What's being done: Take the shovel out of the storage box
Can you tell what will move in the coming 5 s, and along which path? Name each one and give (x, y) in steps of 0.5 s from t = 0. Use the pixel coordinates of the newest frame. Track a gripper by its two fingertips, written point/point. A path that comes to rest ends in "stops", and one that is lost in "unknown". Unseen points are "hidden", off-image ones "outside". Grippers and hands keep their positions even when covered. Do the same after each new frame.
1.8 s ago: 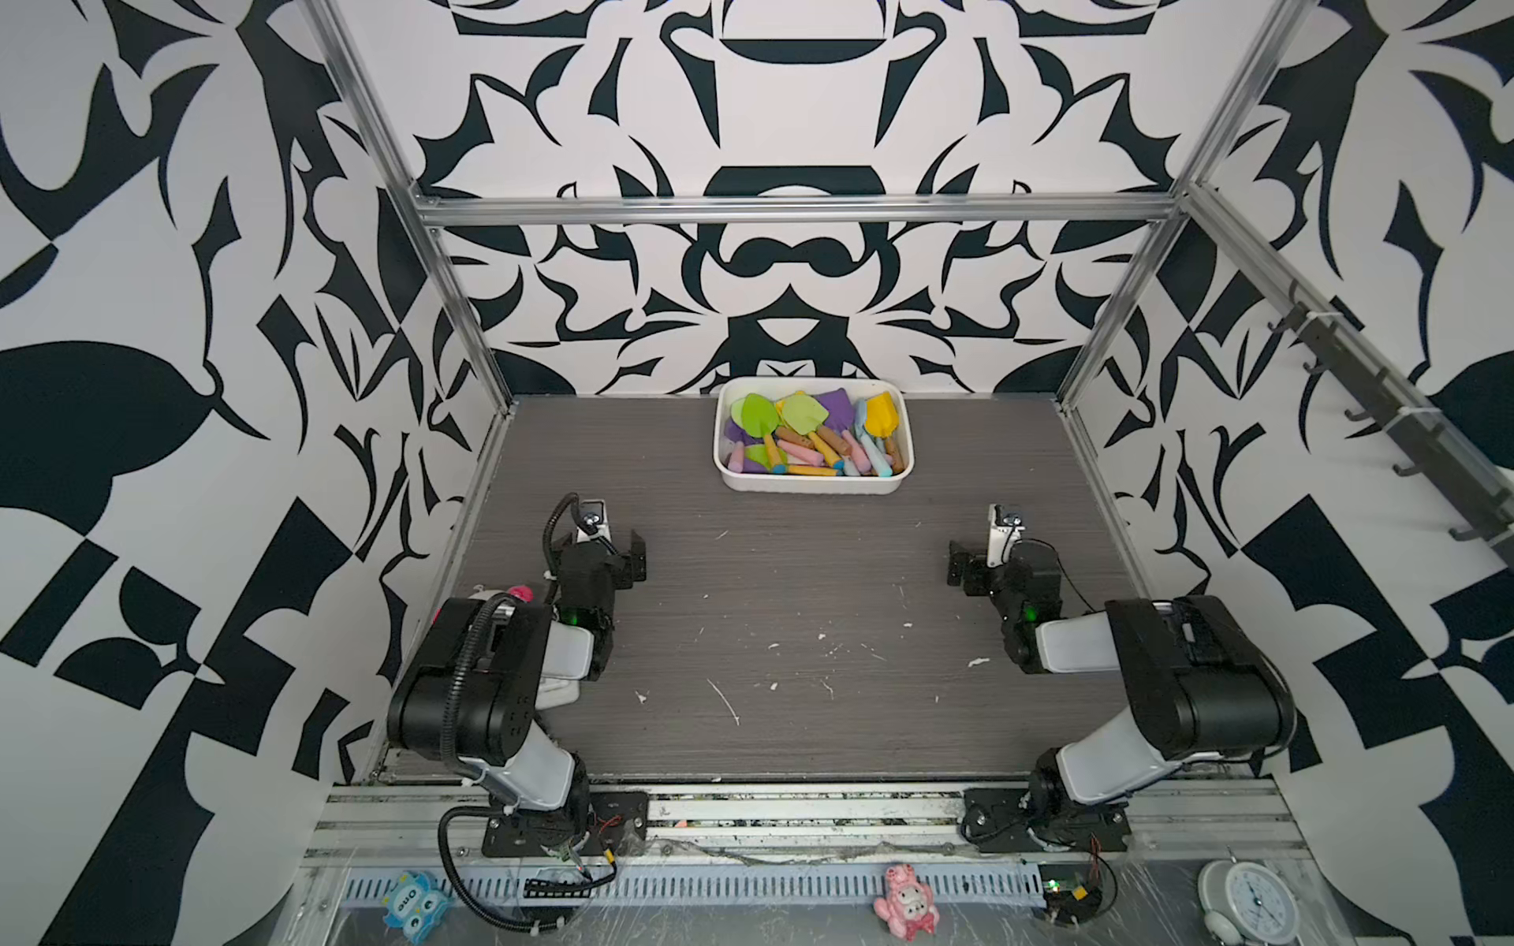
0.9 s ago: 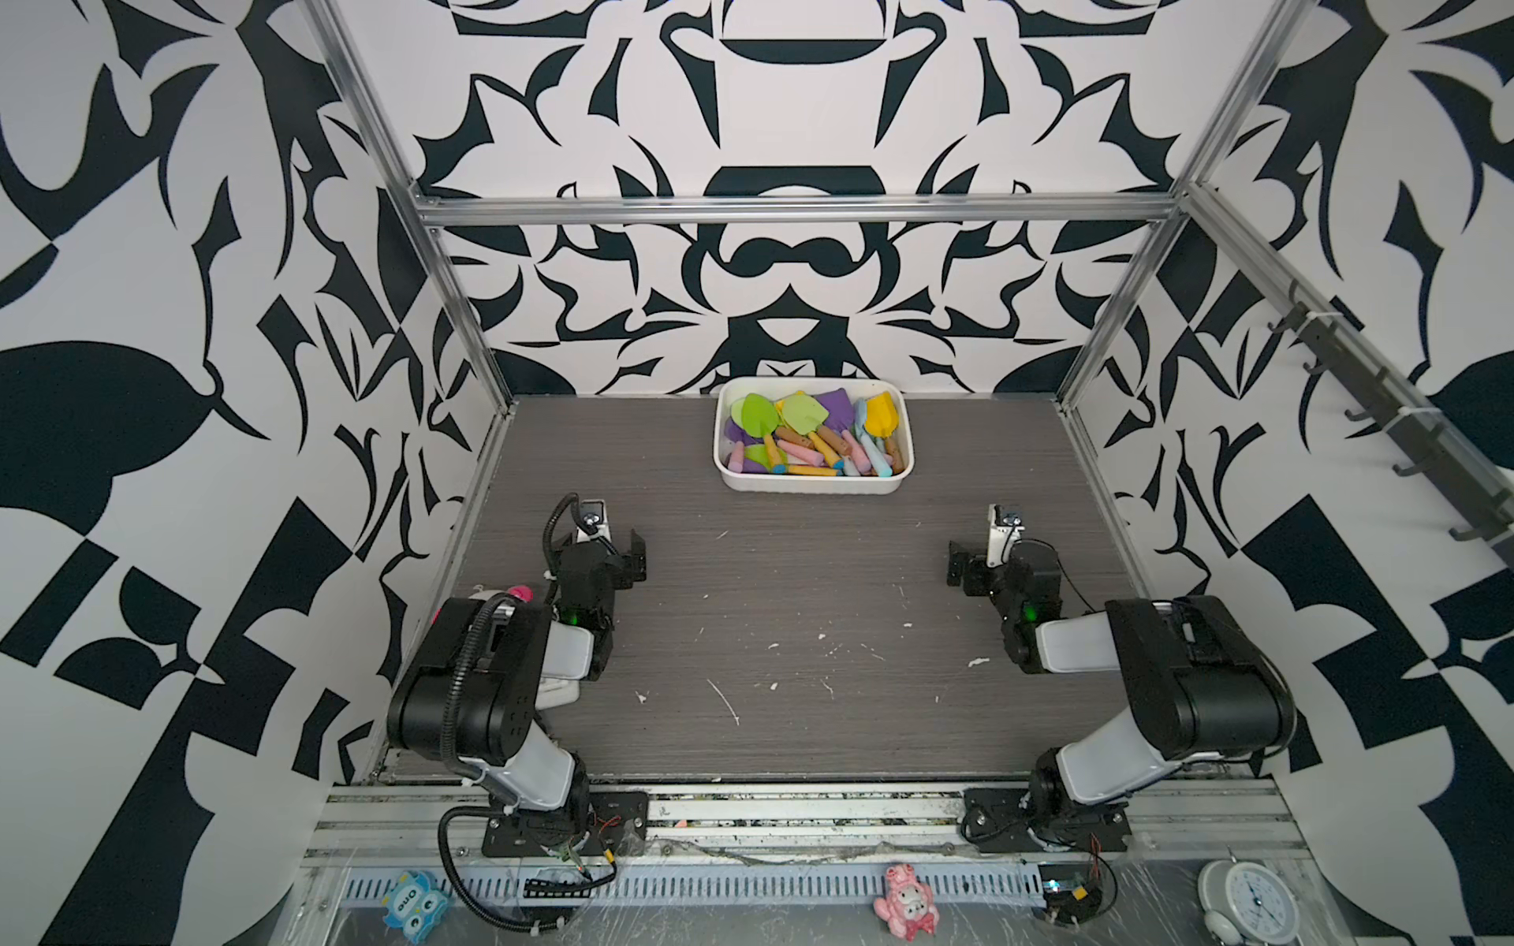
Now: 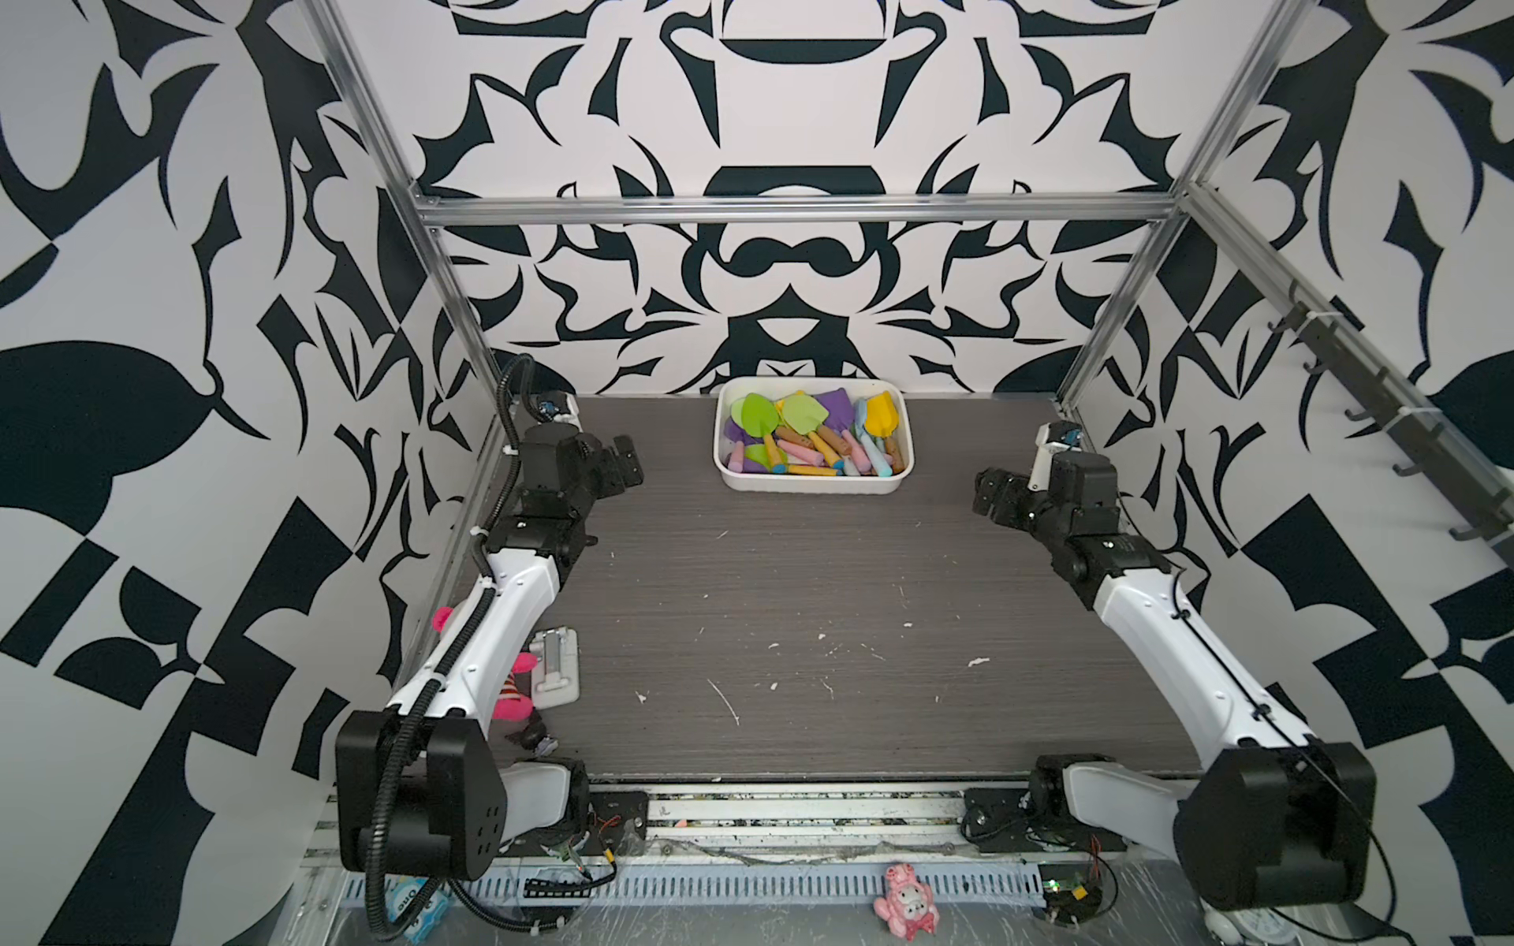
purple rounded shovel with pink handle: (736, 440) (736, 440) (736, 440) hidden hidden hidden hidden hidden hidden hidden (679, 416)
robot's left gripper: (569, 457)/(631, 442) (651, 475)/(710, 460) (718, 434)/(761, 429) (724, 439)/(756, 439) (724, 451)/(753, 455) (724, 452)/(749, 458) (727, 457)/(744, 462) (721, 460)/(735, 464) (710, 448)/(725, 451) (693, 442)/(709, 444) (647, 443)/(663, 441)
robot's right gripper: (979, 479)/(1035, 494) (919, 463)/(961, 479) (870, 460)/(911, 471) (863, 457)/(903, 467) (859, 461)/(899, 471) (860, 460)/(899, 469) (861, 455)/(900, 464) (879, 443)/(917, 451) (888, 451)/(927, 459) stops

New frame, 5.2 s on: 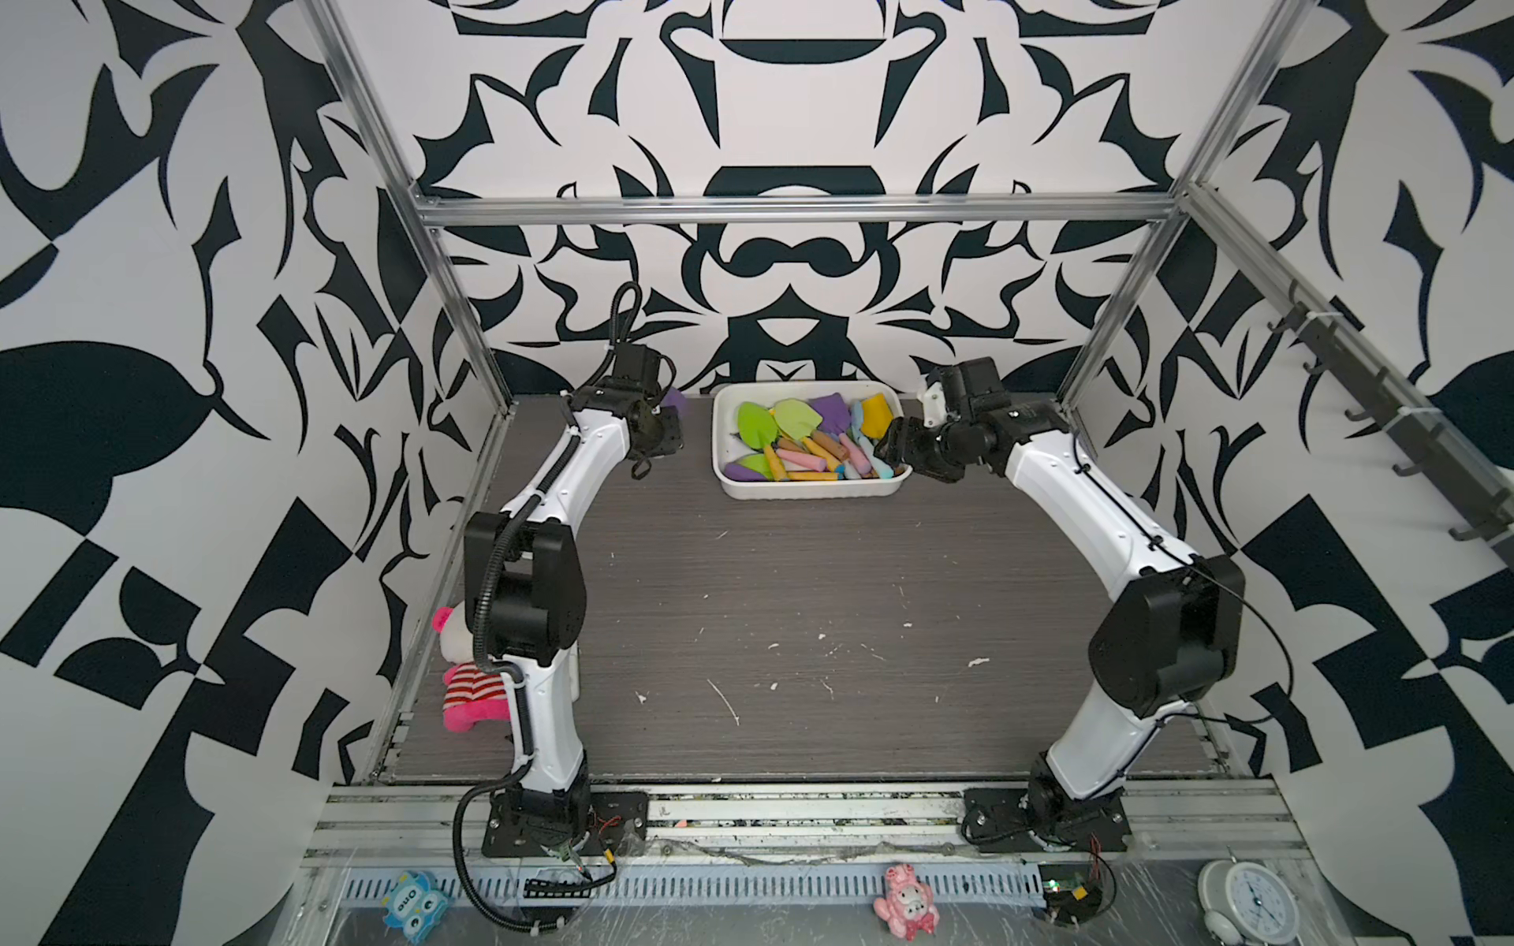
purple rounded shovel with pink handle: (672, 416) (681, 442) stops
green shovel with yellow handle: (759, 433) (759, 433) (759, 433) (759, 433) (759, 433) (759, 433) (775, 416) (795, 395) (790, 400) (785, 413) (783, 421)
robot's left gripper: (654, 442)/(670, 439) (668, 468)/(682, 466) (675, 465)/(689, 462) (668, 482)/(696, 476) (644, 440)/(685, 427) (633, 439)/(675, 421) (659, 436)/(697, 413) (719, 430)/(750, 402) (747, 416)/(774, 389) (760, 404)/(774, 391) (765, 403)/(768, 400)
robot's right gripper: (876, 453)/(912, 464) (843, 446)/(876, 458) (787, 440)/(819, 449) (772, 461)/(803, 469) (766, 467)/(795, 473) (766, 472)/(782, 474) (779, 462)/(791, 463) (797, 442)/(810, 443) (792, 449)/(805, 452) stops

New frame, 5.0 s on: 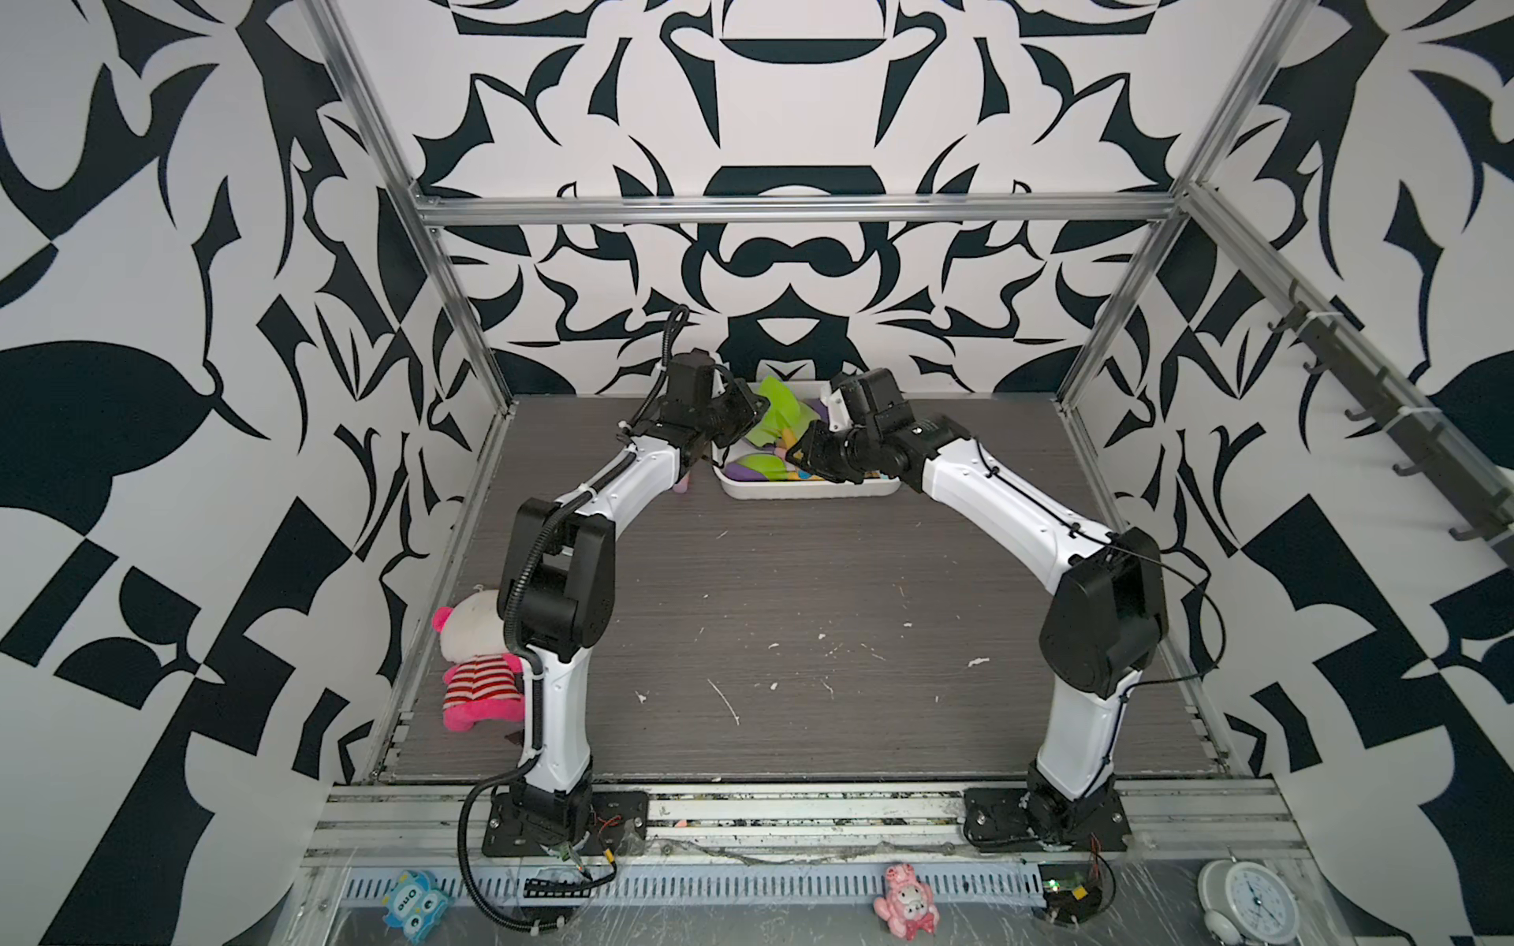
green shovel with yellow handle: (783, 421) (769, 427) (720, 430) (651, 428) (636, 442) (643, 435) (649, 445) stops
robot's left gripper: (765, 403)/(768, 400) (753, 405)/(755, 404) (700, 404)/(702, 403) (638, 400)/(640, 400) (625, 417)/(627, 417) (633, 410)/(636, 410) (635, 418)/(643, 416) (620, 438)/(644, 430) (569, 364)/(611, 348) (627, 378)/(674, 365) (664, 393)/(715, 384)
robot's right gripper: (787, 457)/(799, 461) (777, 456)/(800, 463) (781, 445)/(818, 451) (793, 437)/(836, 439) (788, 453)/(828, 453) (794, 467)/(833, 467) (796, 468)/(834, 469) (798, 475)/(836, 475) (817, 451)/(854, 452) (874, 456)/(904, 460) (870, 467)/(889, 469)

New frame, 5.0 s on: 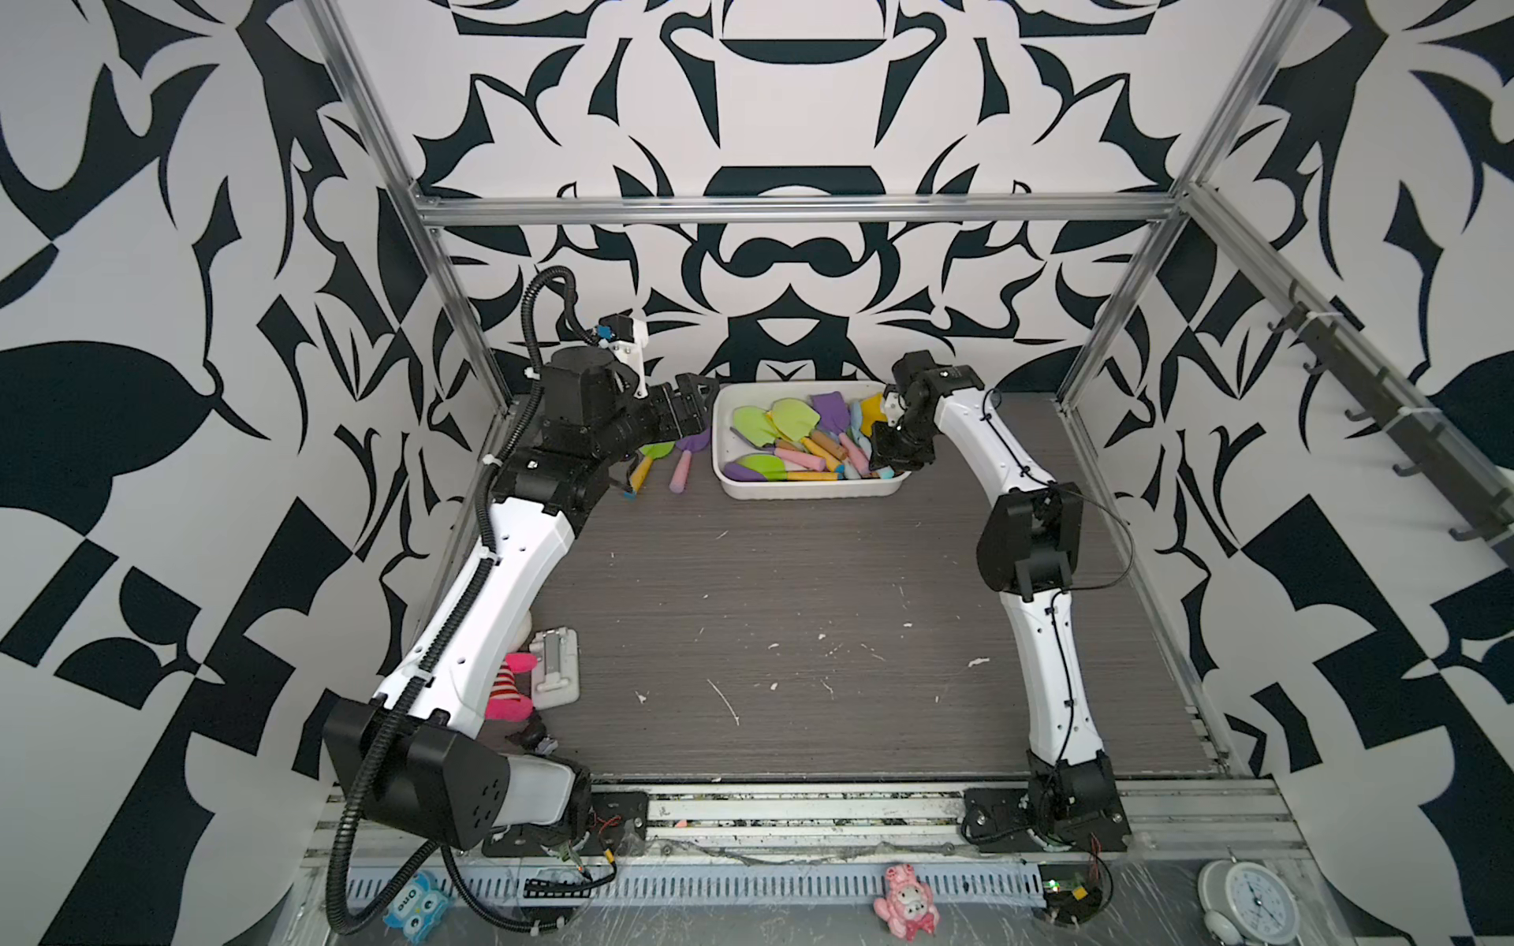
light blue shovel: (868, 442) (868, 442) (868, 432) (857, 419) (819, 422) (810, 429) (801, 440) (795, 444) (790, 435) (802, 430) (816, 435)
robot's left gripper: (664, 393)/(715, 384) (700, 397)/(746, 383) (751, 393)/(787, 370) (779, 390)/(812, 360) (775, 411)/(808, 379) (777, 416)/(803, 390) (780, 428)/(785, 423) (771, 433)/(775, 430) (774, 411)/(778, 408) (790, 404)/(794, 402) (808, 406)/(812, 405)
robot's right gripper: (870, 467)/(889, 469) (872, 463)/(884, 464) (885, 452)/(898, 452) (864, 458)/(877, 454) (841, 463)/(854, 455) (832, 471)/(844, 462) (829, 477)/(840, 465) (814, 476)/(853, 444) (857, 401)/(894, 400) (821, 405)/(844, 412) (816, 412)/(831, 417)

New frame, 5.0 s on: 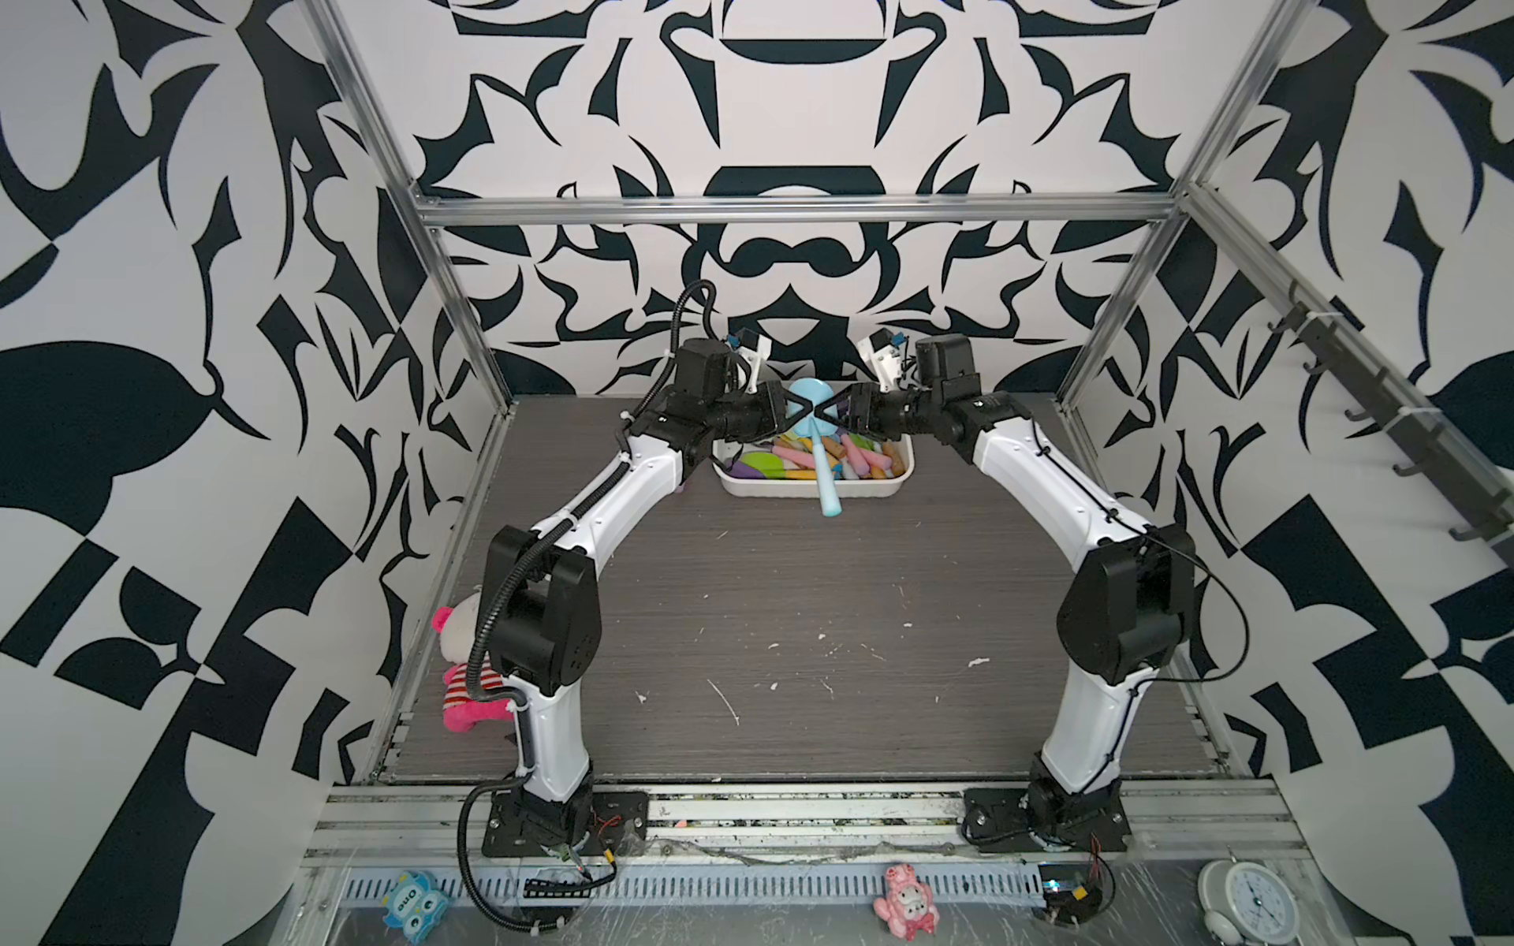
light blue shovel: (816, 435) (814, 435) (830, 430) (849, 435) (849, 439) (846, 441) (801, 440) (727, 437) (654, 434) (622, 435) (619, 439)
robot's left gripper: (808, 406)/(812, 405) (805, 408)/(809, 406) (782, 411)/(822, 394) (791, 438)/(847, 440) (808, 468)/(853, 479) (824, 479)/(839, 484) (818, 479)/(833, 484) (731, 465)/(746, 468) (633, 452)/(648, 453) (596, 460)/(610, 461) (594, 460)/(607, 461)
robot's right gripper: (816, 412)/(831, 417) (822, 410)/(823, 411) (847, 406)/(848, 406) (869, 414)/(870, 415) (867, 419)/(868, 419) (865, 423)/(866, 423) (856, 420)/(873, 427) (852, 403)/(893, 413) (852, 411)/(898, 418) (839, 423)/(888, 430) (835, 423)/(883, 431)

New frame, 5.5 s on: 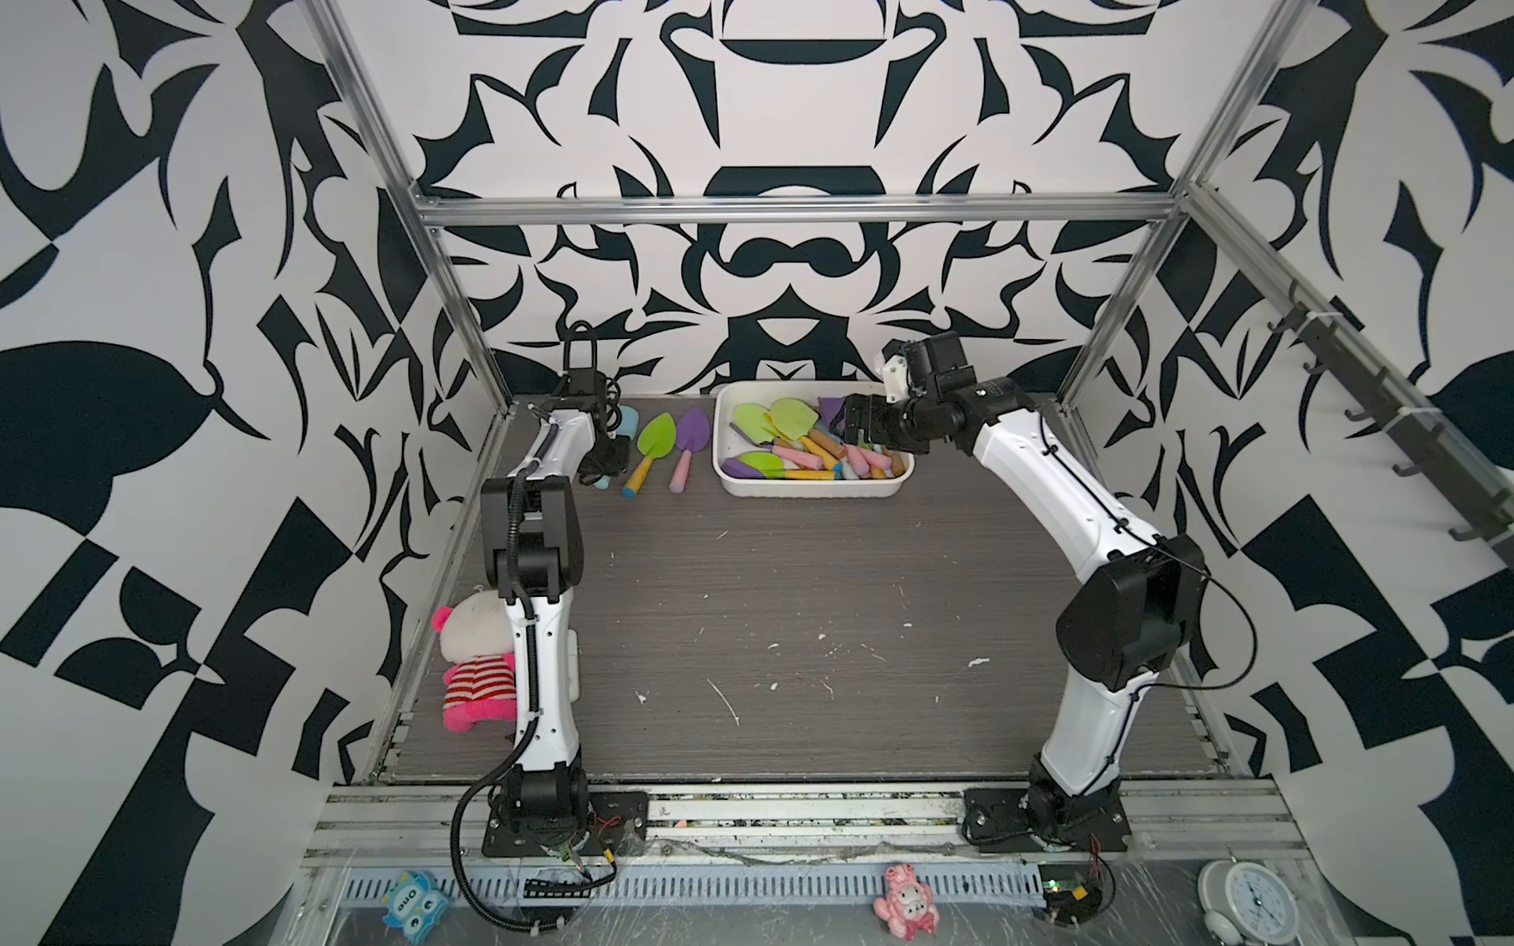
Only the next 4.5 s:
purple square shovel with pink handle: (840, 428) (840, 428) (840, 428) (840, 428) (844, 428) (848, 428) (864, 394) (835, 396) (815, 405) (815, 420)
robot's left gripper: (599, 466)/(613, 467) (588, 464)/(623, 467) (552, 411)/(603, 408) (598, 420)/(653, 409) (632, 416)/(688, 402) (673, 417)/(725, 403) (750, 384)/(794, 363) (784, 375)/(822, 359) (784, 395)/(802, 389) (788, 403)/(791, 402)
robot's right gripper: (831, 429)/(879, 436) (831, 429)/(879, 436) (837, 429)/(882, 437) (844, 439)/(878, 445) (840, 451)/(859, 454) (850, 457)/(861, 458) (870, 426)/(882, 428) (837, 438)/(849, 438) (817, 452)/(830, 451) (818, 463)/(831, 463)

